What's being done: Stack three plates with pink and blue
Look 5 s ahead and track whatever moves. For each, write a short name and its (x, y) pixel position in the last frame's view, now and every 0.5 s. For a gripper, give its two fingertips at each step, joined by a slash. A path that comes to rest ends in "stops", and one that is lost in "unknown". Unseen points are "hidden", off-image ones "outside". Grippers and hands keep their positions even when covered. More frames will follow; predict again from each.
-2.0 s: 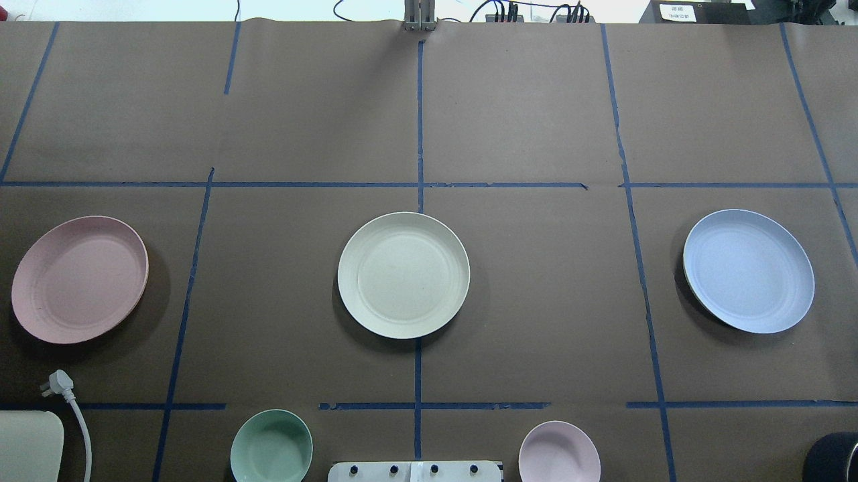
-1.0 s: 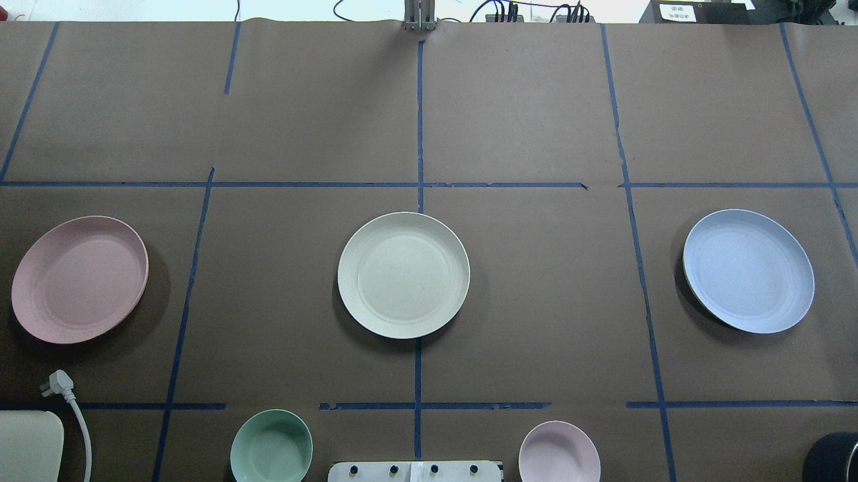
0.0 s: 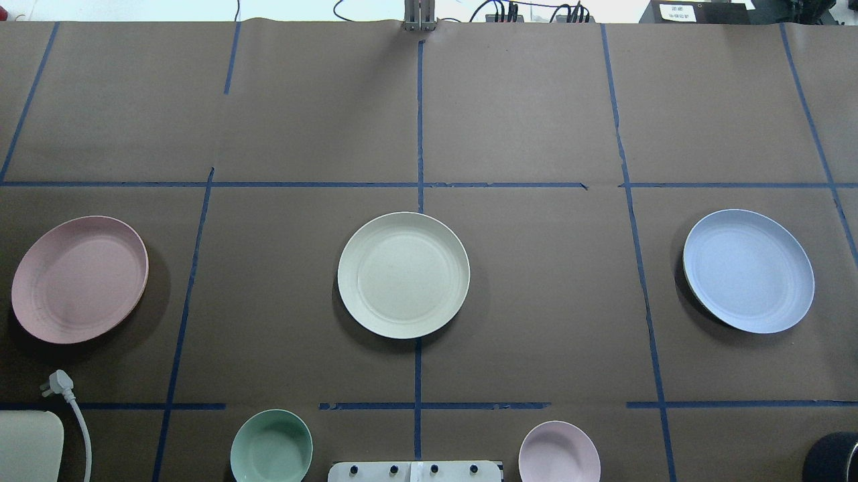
pink plate: (79, 278) (79, 278) (79, 278) (81, 279) (83, 278) (78, 236) (153, 163) (308, 182) (401, 235) (402, 252) (403, 268)
robot's left gripper: outside outside/(31, 262) outside/(44, 272) (17, 281)/(37, 279) (20, 285)/(23, 284) (3, 253)/(5, 252) (89, 185)/(91, 184) (258, 210)/(260, 209) (341, 264)/(343, 262) (338, 275)/(340, 274) (327, 285)/(351, 271)

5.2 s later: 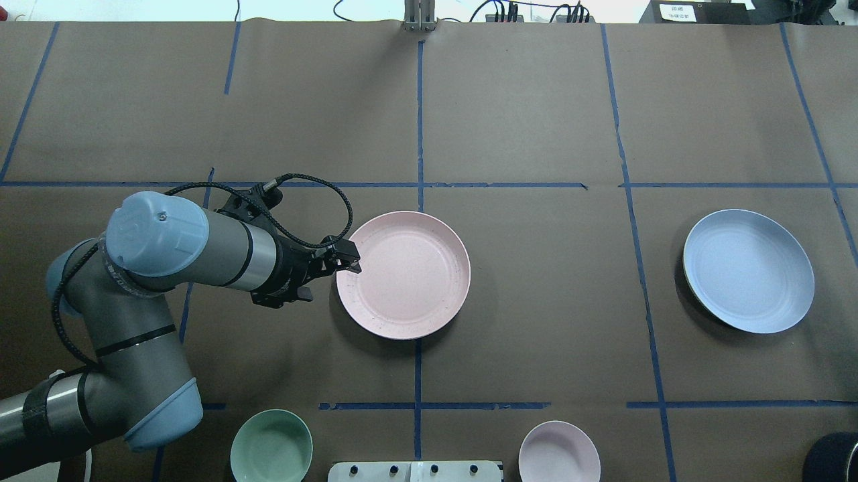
blue plate: (748, 270) (748, 270) (748, 270) (748, 270) (749, 270) (747, 266) (718, 227) (643, 170) (496, 171) (425, 225) (404, 260)
robot's left gripper: (317, 291)/(354, 269) (277, 297)/(332, 275) (228, 290)/(289, 274) (205, 277)/(267, 262) (191, 267)/(253, 252) (189, 263)/(250, 248) (141, 227)/(206, 219) (41, 179)/(111, 185) outside/(34, 181) outside outside
robot's right gripper: outside (803, 229)/(848, 231) (788, 250)/(830, 254) (788, 261)/(832, 264) (792, 265)/(817, 267) (798, 262)/(802, 262) (796, 231)/(798, 231) (710, 155)/(713, 156) (565, 165)/(568, 165) (493, 228)/(496, 229) (471, 265)/(474, 265)

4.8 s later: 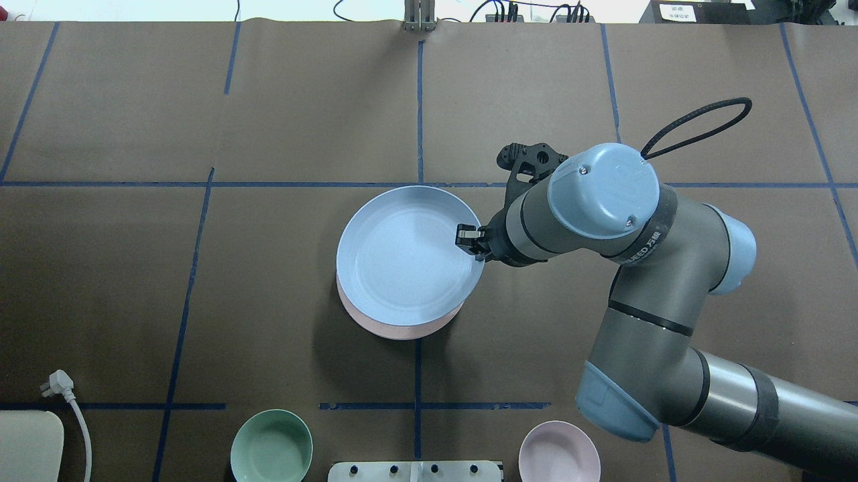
blue plate: (410, 256) (397, 265) (402, 271) stops
robot's right gripper: (479, 254)/(482, 254) (462, 264)/(465, 265) (462, 261)/(465, 261) (451, 253)/(496, 259) (529, 206)/(586, 204) (657, 159)/(712, 149) (774, 158)/(827, 149) outside outside outside outside

